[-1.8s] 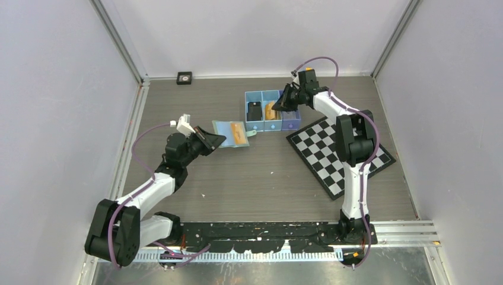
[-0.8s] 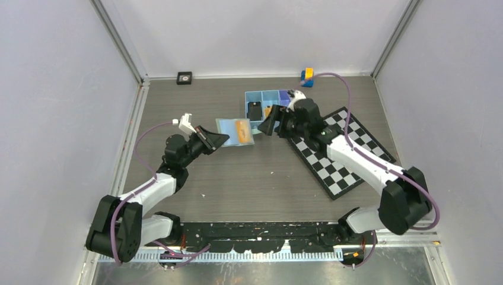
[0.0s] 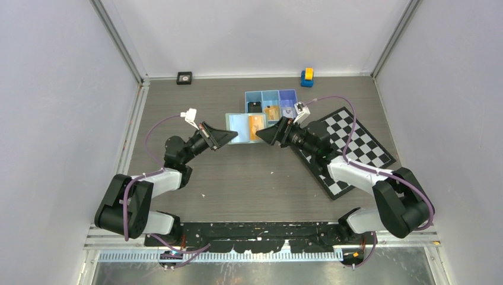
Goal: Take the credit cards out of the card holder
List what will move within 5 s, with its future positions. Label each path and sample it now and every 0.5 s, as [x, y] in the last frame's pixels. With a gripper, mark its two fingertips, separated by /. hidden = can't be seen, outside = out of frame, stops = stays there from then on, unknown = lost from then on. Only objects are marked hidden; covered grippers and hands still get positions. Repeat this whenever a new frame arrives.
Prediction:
green card holder with blue sleeves: [246, 128] [248, 126] [247, 126] [252, 132] [250, 132] [247, 131] [246, 129] [251, 128] [256, 134] [255, 145] [255, 146]
orange credit card: [256, 128] [259, 125] [257, 125] [261, 131] [256, 130] [253, 128] [251, 127] [247, 126] [244, 126] stops
robot's left gripper: [236, 132]/[237, 132] [238, 131]/[238, 131] [233, 132]/[235, 131] [232, 136]/[234, 135] [248, 140]/[250, 139] [249, 134]/[250, 133] [246, 131]/[246, 131] [242, 129]/[242, 129] [239, 130]/[239, 130] stops
robot's right gripper: [257, 133]/[268, 132] [261, 129]/[265, 129] [262, 129]/[262, 129] [266, 135]/[266, 135] [261, 134]/[261, 134] [258, 133]/[258, 133] [257, 131]/[257, 132] [265, 126]/[265, 126] [265, 133]/[265, 133] [262, 141]/[269, 146] [266, 133]/[273, 135]

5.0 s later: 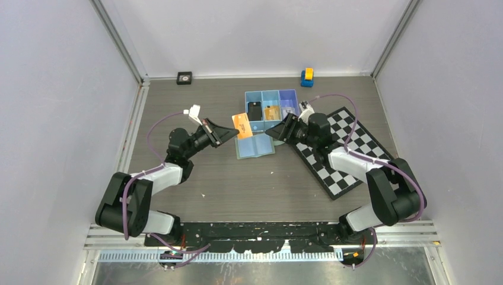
orange credit card: [242, 125] [249, 129] [257, 127] [264, 121] [271, 110] stops
robot's left gripper: [238, 130]/[238, 130] [245, 133]/[245, 133] [247, 134]/[248, 133] [237, 136]/[241, 135] [231, 139]/[235, 137] [230, 145]/[234, 143] [230, 147]/[238, 143] [234, 153]/[242, 148] [239, 152]/[245, 148] stops
robot's right gripper: [266, 132]/[274, 135] [258, 129]/[261, 130] [257, 133]/[257, 133] [271, 114]/[271, 115] [275, 110]/[275, 111] [270, 111]/[275, 112] [270, 124]/[283, 128] [266, 138]/[282, 142] [265, 145]/[276, 149] [265, 146]/[268, 147] [255, 150]/[263, 151]

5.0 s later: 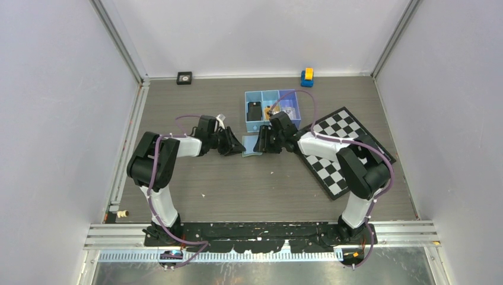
robot's left gripper: [242, 151]/[245, 149] [243, 152]/[246, 150] [243, 152]/[245, 150] [238, 150]/[239, 149] [238, 148]/[239, 147] [236, 146]/[237, 145] [236, 146]/[237, 145] [236, 146]/[237, 145] [236, 146]/[237, 145] [227, 138]/[230, 137] [202, 136]/[221, 135]
robot's right gripper: [255, 150]/[263, 151] [250, 152]/[262, 149] [245, 156]/[259, 151] [250, 153]/[260, 150] [251, 147]/[262, 143] [257, 134]/[259, 134] [257, 141]/[259, 141] [259, 147]/[260, 147] [258, 155]/[260, 155] [277, 135]/[279, 134] [309, 125]/[332, 130]

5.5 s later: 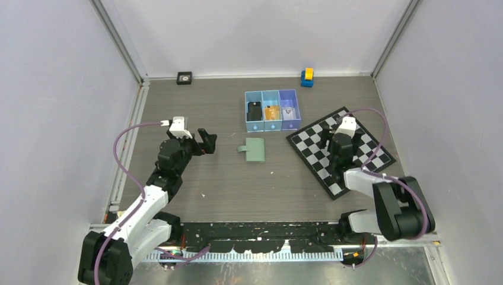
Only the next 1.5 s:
robot's left gripper: [194, 134]/[215, 134] [186, 138]/[208, 139] [176, 136]/[199, 136] [174, 144]/[196, 144]

